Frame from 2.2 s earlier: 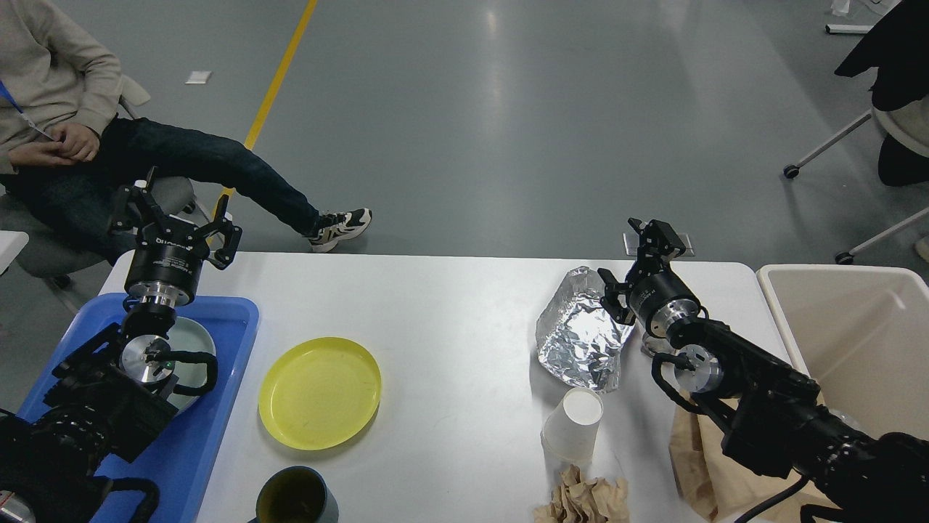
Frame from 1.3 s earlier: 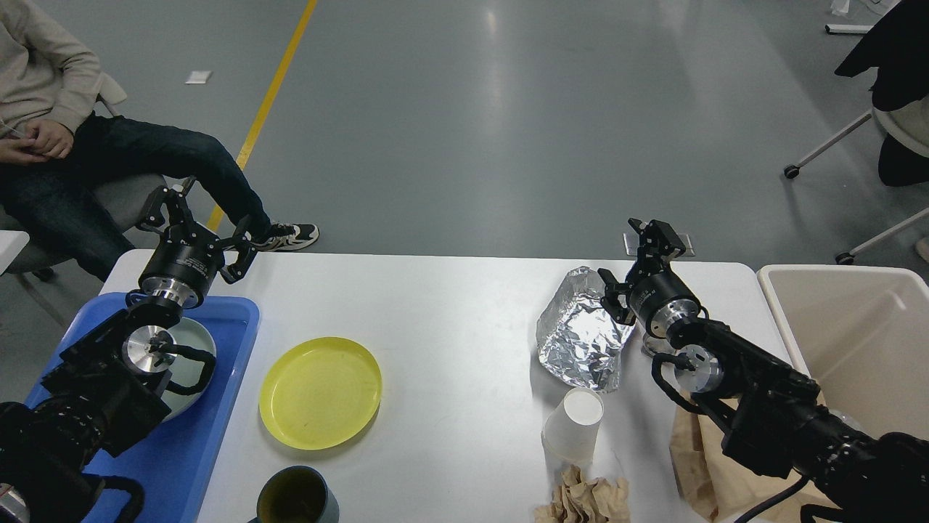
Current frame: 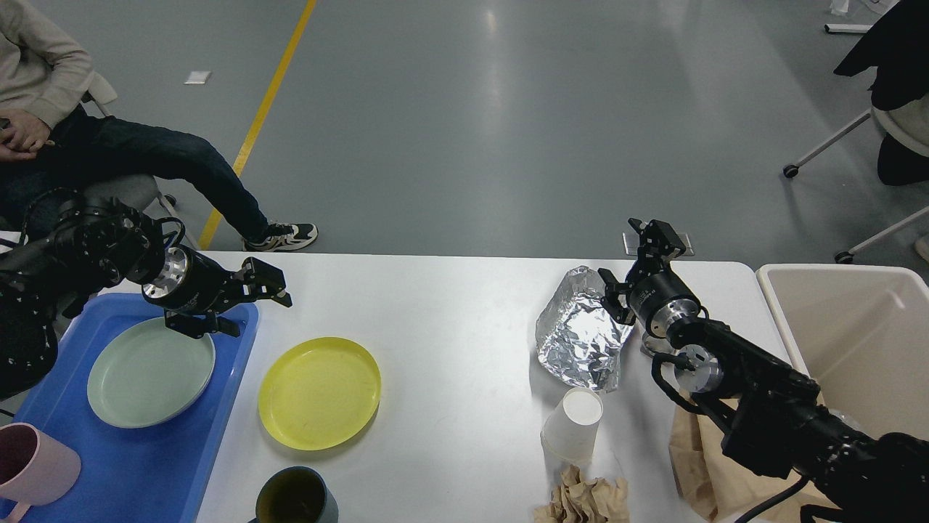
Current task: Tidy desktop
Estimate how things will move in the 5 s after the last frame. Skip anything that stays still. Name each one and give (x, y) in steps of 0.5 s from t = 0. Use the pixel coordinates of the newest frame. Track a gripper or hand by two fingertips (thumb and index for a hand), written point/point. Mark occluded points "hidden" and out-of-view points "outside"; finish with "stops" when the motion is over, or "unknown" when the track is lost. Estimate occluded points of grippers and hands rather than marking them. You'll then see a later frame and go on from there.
dark teal mug: (296, 503) (296, 503) (296, 503) (296, 503) (296, 503) (301, 498) (311, 452) (253, 407) (157, 428) (131, 461) (140, 465)
robot's left gripper: (283, 302)/(234, 327) (287, 339)/(226, 344) (290, 426)/(223, 425) (291, 476)/(224, 474) (308, 504)/(262, 501) (262, 507)/(262, 507) (302, 456)/(302, 456) (232, 401)/(232, 401) (101, 449)/(101, 449) (95, 475)/(95, 475) (127, 471)/(84, 485)

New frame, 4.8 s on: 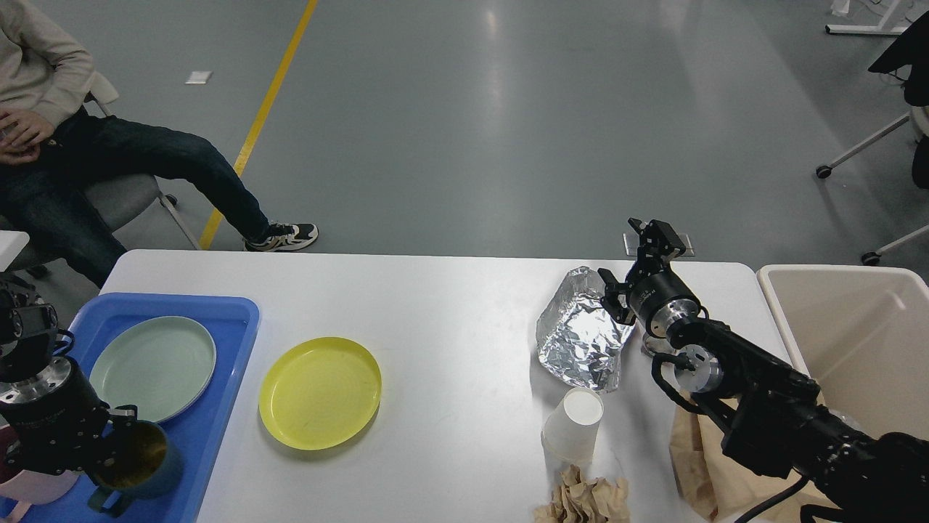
yellow plate: (321, 392) (321, 392) (321, 392) (321, 392) (321, 392) (321, 392) (321, 392) (328, 436) (321, 451) (307, 372) (188, 332)
robot's left gripper: (113, 475)/(90, 482) (152, 444)/(82, 464) (164, 374)/(91, 386) (220, 362)/(153, 356) (270, 415)/(211, 413) (292, 418)/(238, 420) (280, 426)/(240, 428) (267, 448)/(264, 448) (259, 458)/(259, 458) (249, 380)/(249, 380) (85, 337)/(85, 337)

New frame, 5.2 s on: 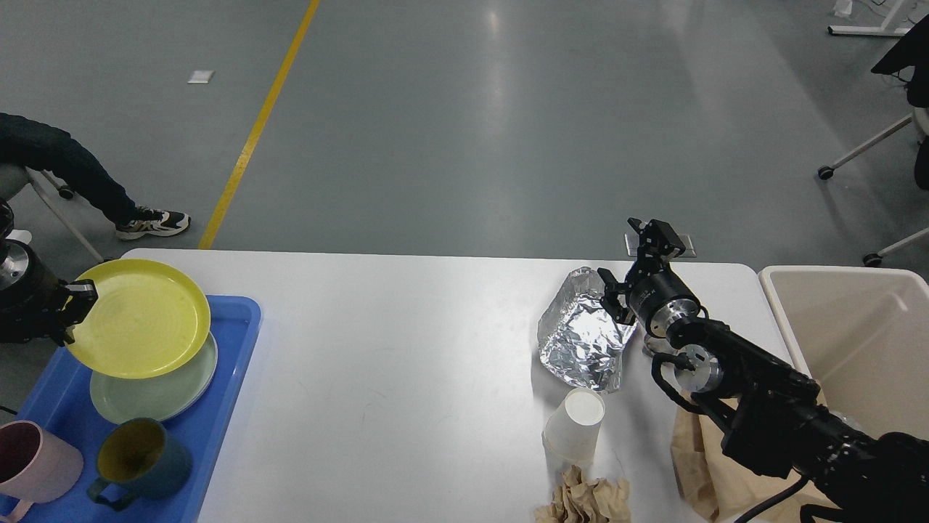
yellow plate: (138, 318) (125, 344) (136, 352) (150, 365) stops
robot's left gripper: (59, 340)/(59, 340) (49, 364)/(49, 364) (74, 369)/(66, 372) (105, 347)/(41, 374) (101, 303)/(40, 336) (159, 245)/(161, 298) (140, 179)/(190, 219) (86, 93)/(155, 128) (121, 128)/(184, 162) (205, 174)/(257, 208) (211, 188)/(270, 213)

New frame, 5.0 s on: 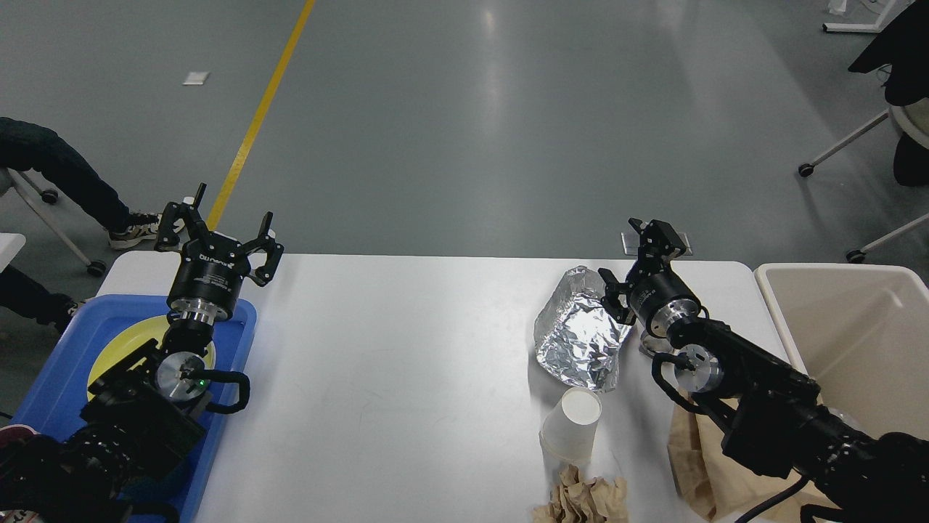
robot's right gripper: (629, 218)/(602, 263) (629, 218)/(602, 263) (629, 218)/(602, 263) (644, 197)/(616, 243) (764, 160)/(726, 207) (792, 198)/(757, 243) (749, 192)/(715, 237) (743, 151)/(709, 199) (636, 184)/(671, 216) (630, 231)/(682, 250) (622, 220)/(685, 221)

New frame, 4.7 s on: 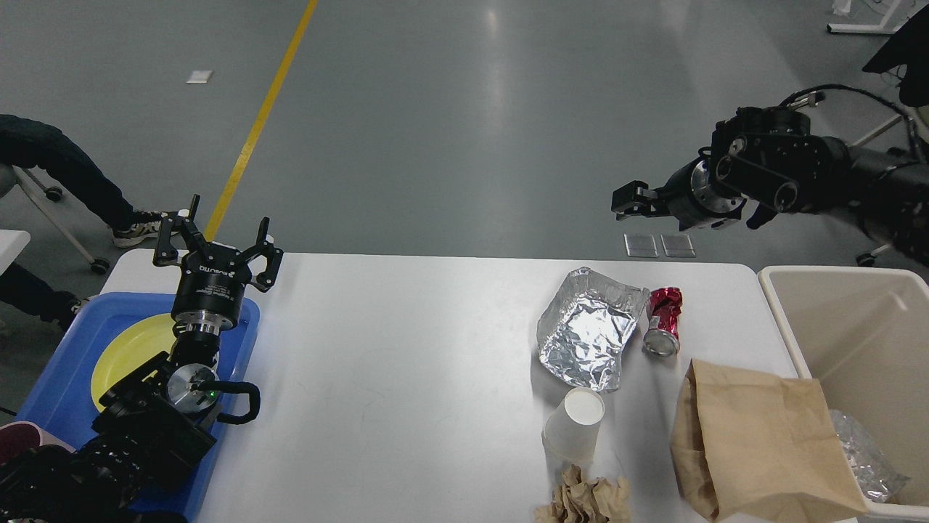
crumpled foil tray: (588, 328) (588, 328) (588, 328) (588, 328) (584, 327) (581, 287) (677, 140) (834, 233) (885, 329) (870, 394) (859, 439)
robot's right gripper: (618, 216)/(675, 226) (622, 260)/(685, 261) (617, 331)/(671, 342) (614, 345)/(645, 352) (612, 361)/(612, 361) (604, 313)/(604, 313) (711, 152)/(711, 152) (898, 270)/(898, 270) (920, 357)/outside (753, 226)/(816, 239) (690, 211)/(761, 208)

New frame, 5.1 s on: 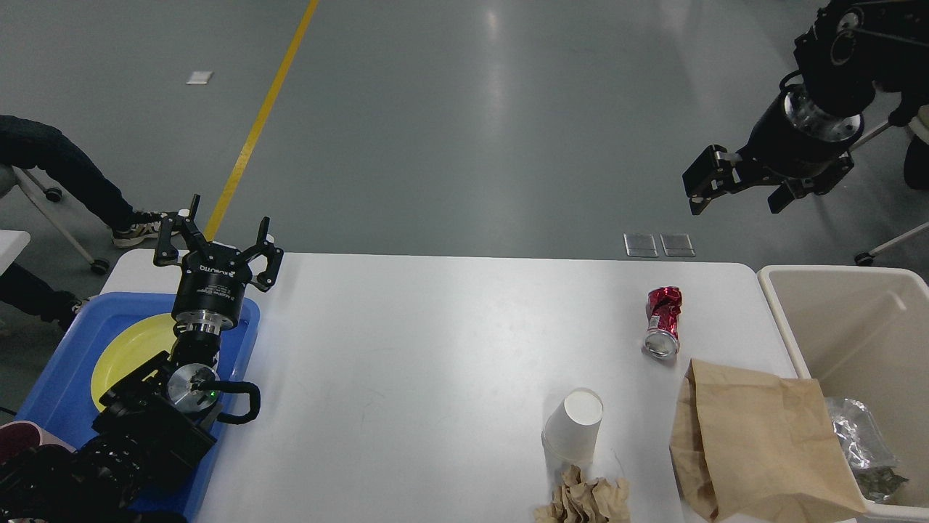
brown paper bag: (761, 442) (761, 442) (761, 442) (761, 442) (758, 442) (775, 426) (793, 334) (812, 184) (888, 305) (886, 401) (888, 448)
human hand on the left: outside outside outside outside outside outside outside (15, 148)/(20, 158) (16, 149)/(22, 160) (29, 139)/(30, 149) (53, 115)/(51, 127)
robot's right gripper: (695, 211)/(767, 209) (781, 344)/(855, 353) (806, 413)/(882, 425) (803, 420)/(877, 433) (778, 419)/(839, 435) (807, 427)/(807, 427) (830, 314)/(830, 314) (857, 141)/(857, 141) outside (928, 317)/outside (778, 222)/(841, 233)

